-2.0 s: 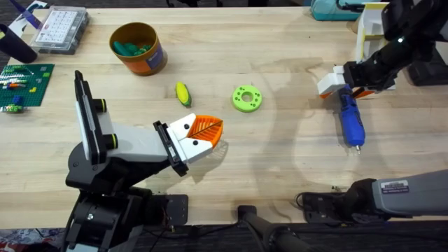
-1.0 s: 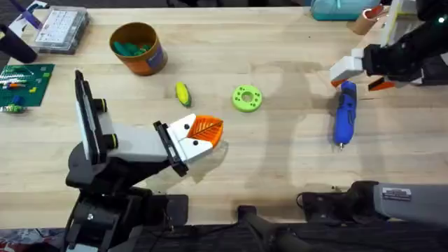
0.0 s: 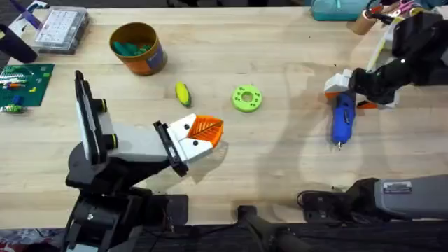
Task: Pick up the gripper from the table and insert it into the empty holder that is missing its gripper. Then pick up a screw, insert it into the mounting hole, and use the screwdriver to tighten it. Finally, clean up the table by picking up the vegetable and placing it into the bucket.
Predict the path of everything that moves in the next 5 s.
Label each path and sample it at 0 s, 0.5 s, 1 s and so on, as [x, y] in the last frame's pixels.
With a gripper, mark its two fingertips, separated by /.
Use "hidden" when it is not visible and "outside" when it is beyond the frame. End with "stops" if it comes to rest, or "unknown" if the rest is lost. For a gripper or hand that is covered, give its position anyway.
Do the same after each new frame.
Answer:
blue electric screwdriver: [344, 113] [345, 113] [346, 113] [346, 113] [360, 92] [389, 53] [392, 11] [380, 0] [331, 1] [270, 6] [242, 11]
robot's right gripper: [329, 96]/[357, 105] [327, 98]/[356, 107] [344, 101]/[345, 101] [345, 101]/[345, 101] [362, 77]/[362, 77] [398, 22]/[398, 22] outside outside outside outside outside

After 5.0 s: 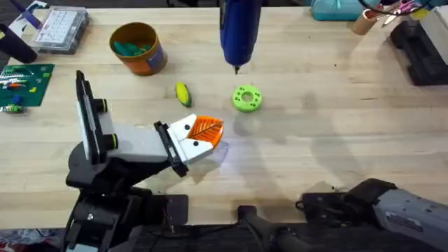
blue electric screwdriver: [242, 11] [213, 22] [185, 34] [162, 45] [154, 51] [153, 52] [154, 54] [155, 57] [154, 58] [153, 58] [150, 57]
robot's right gripper: outside outside outside outside [112, 16]/[112, 16] [114, 22]/[114, 22] [120, 34]/[120, 34] [123, 39]/[123, 39] [123, 40]/[123, 40] [123, 43]/[123, 43] [114, 33]/[114, 33]

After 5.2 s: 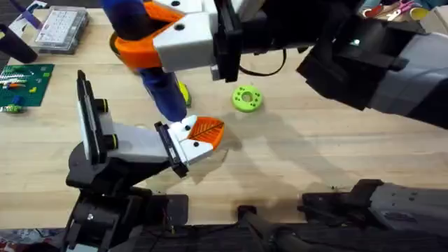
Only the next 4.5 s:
blue electric screwdriver: [149, 56] [152, 58] [154, 59] [154, 60] [152, 47] [148, 29] [174, 20] [228, 26] [250, 29] hidden
robot's right gripper: [115, 37]/[115, 37] [117, 40]/[117, 40] [122, 43]/[122, 43] [124, 46]/[124, 46] [128, 49]/[128, 49] outside outside [213, 1]/[213, 1] [247, 27]/[247, 27] [261, 42]/[262, 36]

